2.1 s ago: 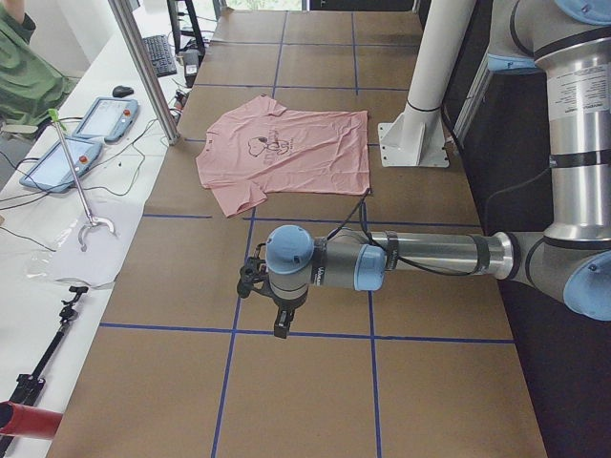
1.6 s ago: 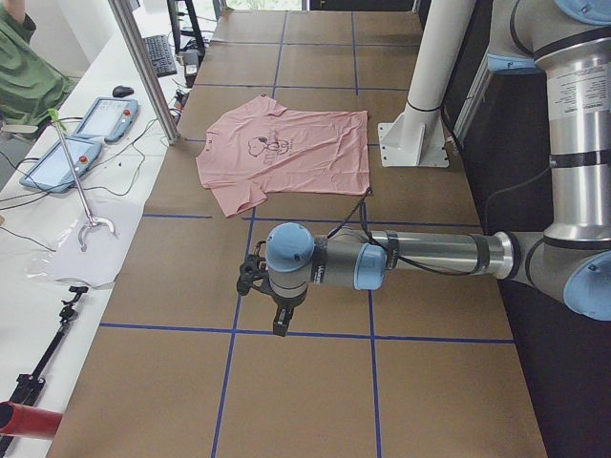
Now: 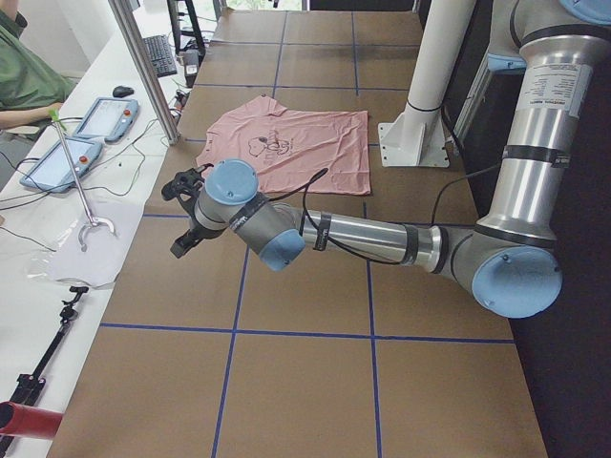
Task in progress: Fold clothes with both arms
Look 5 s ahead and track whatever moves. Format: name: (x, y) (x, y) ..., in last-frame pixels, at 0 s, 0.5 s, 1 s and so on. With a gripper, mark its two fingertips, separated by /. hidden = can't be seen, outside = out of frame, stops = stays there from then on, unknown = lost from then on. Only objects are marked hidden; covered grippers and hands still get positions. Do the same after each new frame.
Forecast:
robot's left gripper: (181, 248)/(209, 226) (188, 242)/(214, 220) stops
robot's right gripper: (273, 13)/(269, 7) (254, 51)/(255, 45) (254, 82)/(255, 75) (259, 94)/(260, 86) (263, 99)/(264, 92) (263, 100)/(264, 93) (261, 101)/(262, 96) (259, 98)/(260, 97) (256, 104)/(256, 104) (255, 120)/(255, 119) (249, 120)/(253, 114)

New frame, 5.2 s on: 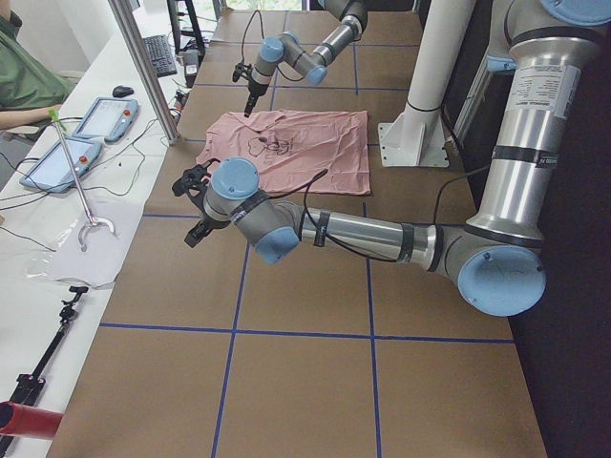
robot's left gripper: (200, 238)/(223, 215) (211, 219)/(224, 197) (212, 211)/(218, 196) (214, 217)/(219, 205) (220, 219)/(224, 207) (225, 219)/(229, 208) (228, 217)/(230, 211) (229, 210)/(229, 210) (228, 184)/(228, 184) (233, 158)/(233, 158) (237, 156)/(237, 155)
robot's right gripper: (244, 110)/(248, 100) (243, 58)/(243, 49) (251, 40)/(249, 33) stops

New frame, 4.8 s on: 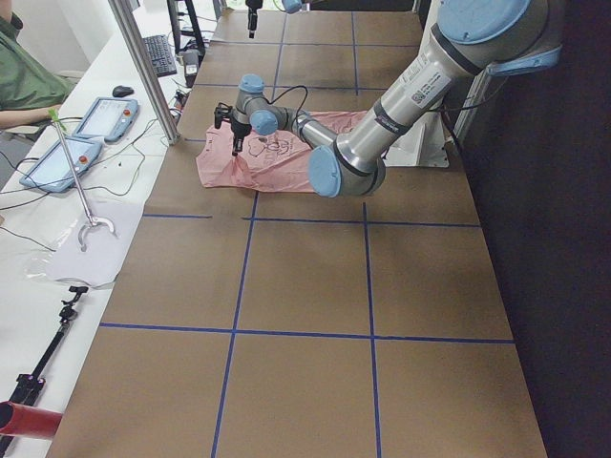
robot's left gripper: (236, 156)/(236, 155) (237, 157)/(238, 150) (234, 172)/(242, 156) (234, 185)/(239, 172) (234, 187)/(238, 179) (237, 185)/(239, 180) (241, 183)/(242, 181) (245, 174)/(245, 173) (253, 163)/(253, 163) (264, 163)/(265, 161) (267, 164)/(275, 147)

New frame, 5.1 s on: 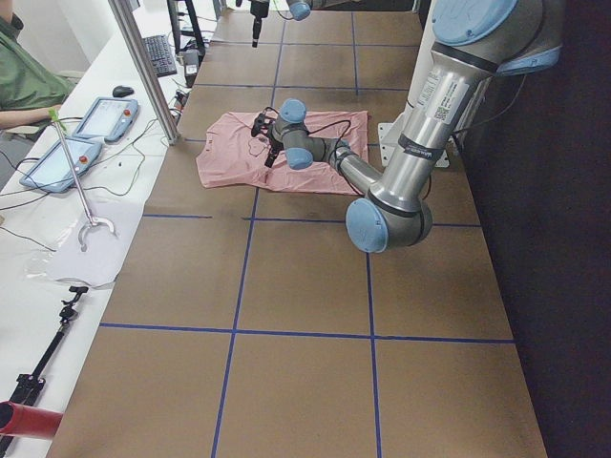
robot's left gripper: (268, 165)/(277, 147) (288, 169)/(295, 149) (328, 177)/(330, 157) (352, 189)/(351, 176) (362, 193)/(361, 180) (364, 194)/(364, 182) (365, 194)/(364, 183) (364, 190)/(364, 189) (365, 186)/(365, 185) (365, 181)/(365, 181) (366, 193)/(365, 185)
robot's right gripper: (256, 50)/(257, 43) (296, 78)/(300, 71) (338, 98)/(342, 91) (345, 102)/(349, 94) (345, 102)/(349, 94) (345, 102)/(349, 95) (345, 102)/(349, 94) (346, 102)/(349, 95) (353, 108)/(356, 101) (356, 114)/(358, 107) (357, 114)/(359, 107)

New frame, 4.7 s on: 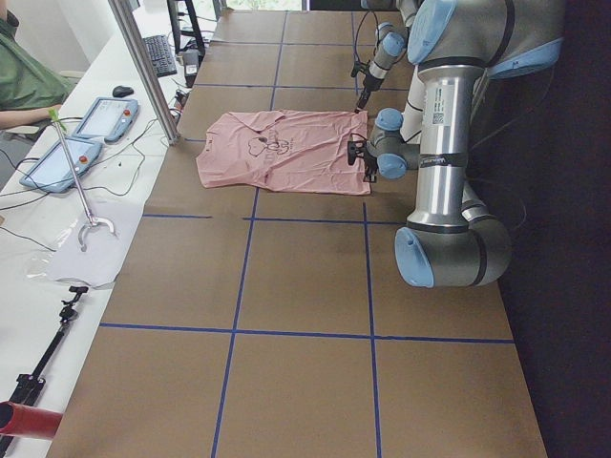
robot's left gripper: (365, 182)/(365, 182) (367, 196)/(366, 185) (366, 195)/(365, 185) (364, 188)/(364, 185) (364, 188)/(364, 187) (364, 186)/(364, 186) (364, 185)/(364, 185) (363, 182)/(363, 182) (372, 145)/(372, 144) (354, 117)/(354, 117) (290, 129)/(290, 129)
robot's right gripper: (356, 114)/(359, 107) (357, 114)/(359, 107) (356, 113)/(359, 107) (356, 112)/(358, 106) (357, 113)/(359, 106) (360, 115)/(362, 109) (363, 115)/(364, 112) (365, 111)/(365, 111) (368, 76)/(368, 76) (359, 54)/(359, 54) (310, 56)/(310, 56)

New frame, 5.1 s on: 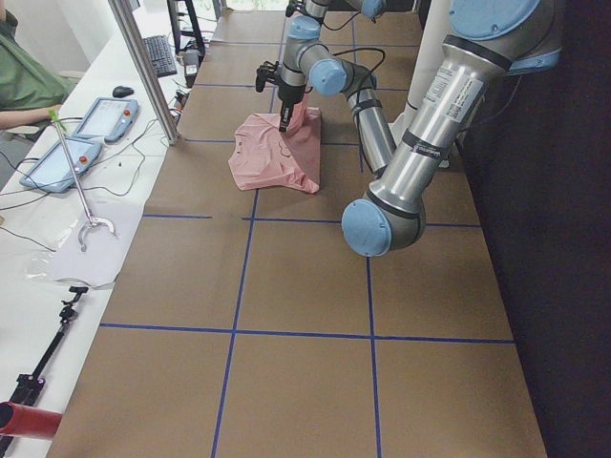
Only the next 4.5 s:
robot's left gripper: (284, 131)/(284, 131) (253, 153)/(253, 153) (236, 179)/(236, 179) (244, 186)/(244, 185) (255, 185)/(262, 169) (288, 197)/(292, 178) (302, 192)/(303, 182) (309, 192)/(310, 184) (311, 187)/(311, 186) (299, 191)/(299, 191)
robot's right gripper: (302, 59)/(302, 59) (267, 82)/(267, 82) (252, 100)/(252, 100) (254, 106)/(255, 106) (255, 96)/(257, 87) (261, 85)/(261, 74) stops

